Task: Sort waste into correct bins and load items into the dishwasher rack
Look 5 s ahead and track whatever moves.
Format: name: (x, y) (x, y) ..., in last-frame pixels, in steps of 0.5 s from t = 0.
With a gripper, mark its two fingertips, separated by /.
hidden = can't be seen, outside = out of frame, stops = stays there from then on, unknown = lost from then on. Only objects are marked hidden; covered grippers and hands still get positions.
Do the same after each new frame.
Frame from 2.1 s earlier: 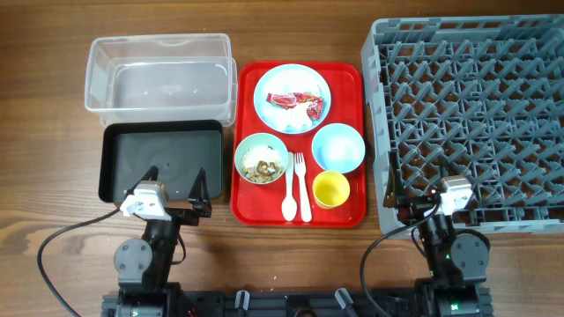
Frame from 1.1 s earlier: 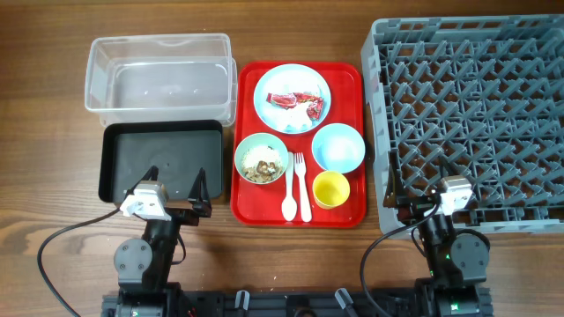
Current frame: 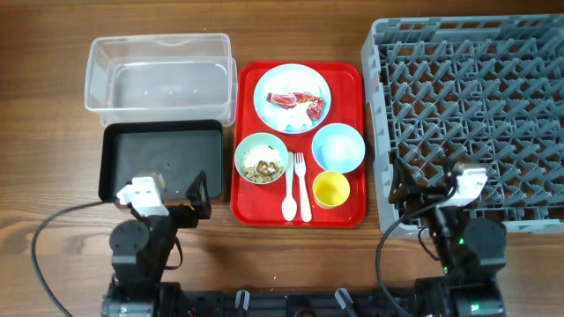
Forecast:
large crumpled white napkin: (293, 116) (293, 116) (293, 116) (293, 116) hidden hidden hidden hidden (188, 80) stops
robot's left gripper: (160, 175)/(202, 173) (161, 168)/(204, 157) (179, 122)/(220, 116) (256, 79)/(295, 85) (288, 113)/(315, 120) (294, 105)/(294, 105) (196, 58)/(203, 57) (235, 54)/(262, 54) (288, 80)/(319, 85) (299, 88)/(307, 89) (302, 88)/(302, 88)

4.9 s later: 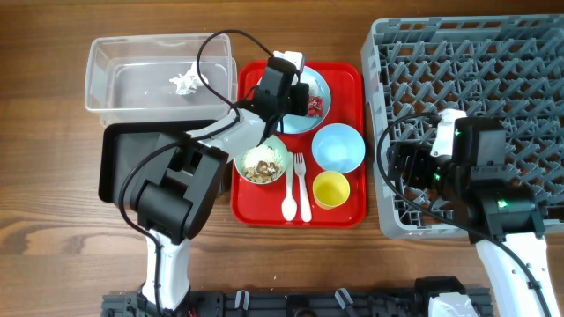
small crumpled white napkin: (305, 88) (305, 88) (305, 88) (308, 89) (294, 85) (225, 76) (190, 100) stops
robot's left gripper: (303, 89)/(303, 89) (281, 65)/(299, 67) (282, 73)/(307, 76) (298, 85)/(307, 86) (297, 82)/(297, 82) (210, 71)/(210, 71) (208, 77)/(249, 78) (285, 97)/(313, 124) (275, 95)/(303, 121) (283, 110)/(290, 116) (277, 91)/(277, 91)

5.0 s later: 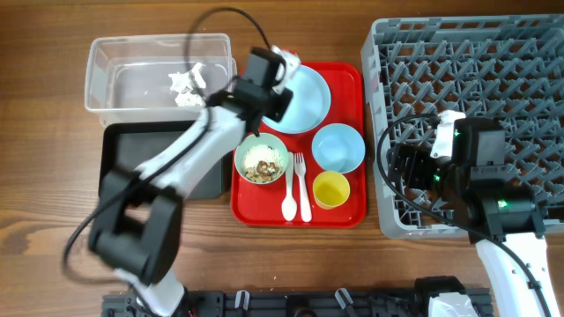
yellow cup: (330, 189) (330, 189) (330, 189) (330, 189) (330, 189) (328, 195) (317, 124) (317, 107) (322, 109) (330, 113) (331, 113)
robot's left gripper: (277, 91)/(277, 91) (193, 74)/(196, 73) (178, 81)/(221, 74) (241, 115)/(282, 118) (292, 176)/(324, 184) (314, 193)/(314, 193) (304, 122)/(304, 122) (306, 112)/(306, 112) (308, 113)/(308, 113) (321, 118)/(321, 118) (321, 118)/(321, 118)
robot's right gripper: (389, 154)/(434, 160) (389, 154)/(434, 160) (389, 154)/(434, 160) (389, 157)/(434, 165) (400, 164)/(446, 177) (400, 164)/(446, 177) (369, 149)/(409, 150) (329, 145)/(342, 129) (333, 129)/(332, 106) (334, 127)/(332, 109) (334, 125)/(332, 111)

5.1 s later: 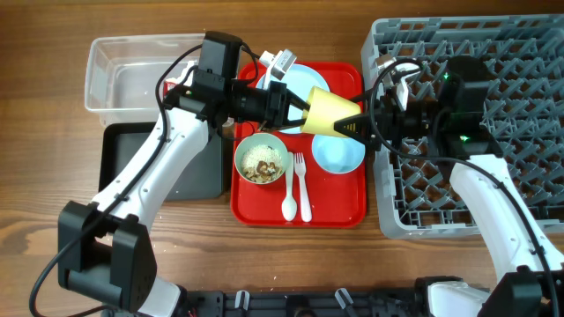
yellow cup: (330, 113) (369, 122) (445, 137) (522, 153) (559, 164) (559, 171) (559, 175) (559, 175) (559, 175) hidden hidden
light blue bowl: (338, 148) (338, 148) (338, 148) (338, 148) (338, 148) (338, 148) (338, 148) (338, 148) (330, 148) (394, 85) (492, 48)
robot's left gripper: (321, 118)/(321, 118) (288, 123)/(311, 119) (204, 121)/(239, 114) (196, 120)/(233, 114) (196, 123)/(232, 116) stops
robot's right gripper: (334, 125)/(332, 111) (331, 123)/(339, 119) (393, 116)/(420, 121) (538, 127)/(562, 153) outside (556, 137)/outside (398, 92)/(433, 100) (329, 125)/(362, 119) (348, 147)/(349, 147) (382, 99)/(383, 99) outside

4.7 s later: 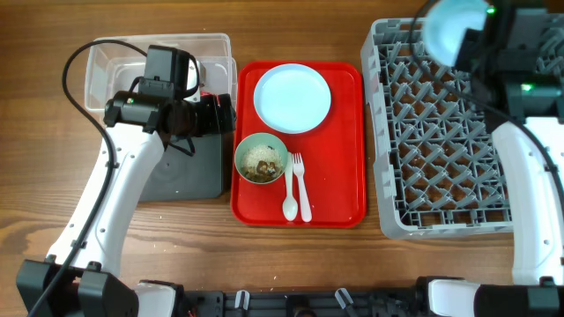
light blue bowl: (457, 31) (524, 63) (549, 69) (526, 71) (509, 73) stops
light blue plate: (292, 99) (292, 99) (292, 99) (292, 99) (292, 99) (290, 99) (370, 22) (453, 36) (497, 47) (485, 56) (482, 57)
robot's left gripper: (194, 124)/(234, 117) (193, 124)/(234, 117) (193, 123)/(235, 115) (193, 123)/(235, 115) (192, 125)/(235, 117) (192, 125)/(235, 118) (192, 125)/(235, 118) (192, 125)/(235, 118) (192, 125)/(235, 118) (192, 128)/(235, 120) (248, 139)/(287, 137)
robot's right gripper: (492, 40)/(492, 40) outside (550, 65)/(552, 65) (475, 59)/(511, 56) (322, 82)/(350, 80) (325, 109)/(327, 110) (433, 7)/(433, 7) (551, 21)/(552, 21) (501, 59)/(511, 59) (409, 64)/(451, 60) (374, 123)/(411, 122)

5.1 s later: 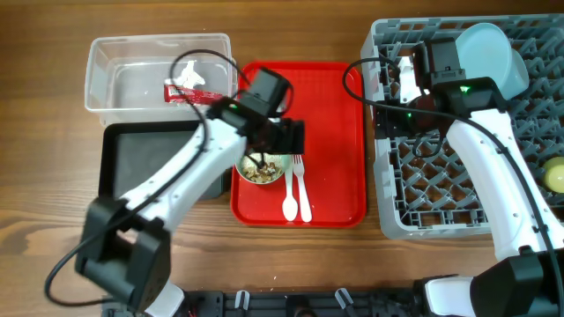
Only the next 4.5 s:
green bowl: (261, 158) (262, 158) (258, 158) (192, 153) (188, 154) (186, 148) (208, 145) (254, 140) (290, 135) (292, 134)
rice and food scraps: (262, 165) (263, 165) (258, 165) (189, 157) (175, 179) (178, 176) stops
robot's left gripper: (263, 143)/(301, 143) (290, 162)/(300, 163) (284, 159)/(284, 159) (216, 140)/(216, 140) (188, 139)/(188, 139) (180, 131)/(180, 131) (189, 134)/(189, 134) (273, 141)/(273, 141) (313, 139)/(319, 141) (221, 131)/(248, 127)
robot's right gripper: (375, 125)/(413, 124) (377, 129)/(415, 127) (377, 131)/(416, 129) (377, 131)/(416, 129) (378, 131)/(416, 129) (378, 131)/(416, 129) (378, 131)/(416, 129) (378, 130)/(416, 128) (380, 130)/(419, 131) (349, 103)/(385, 104)

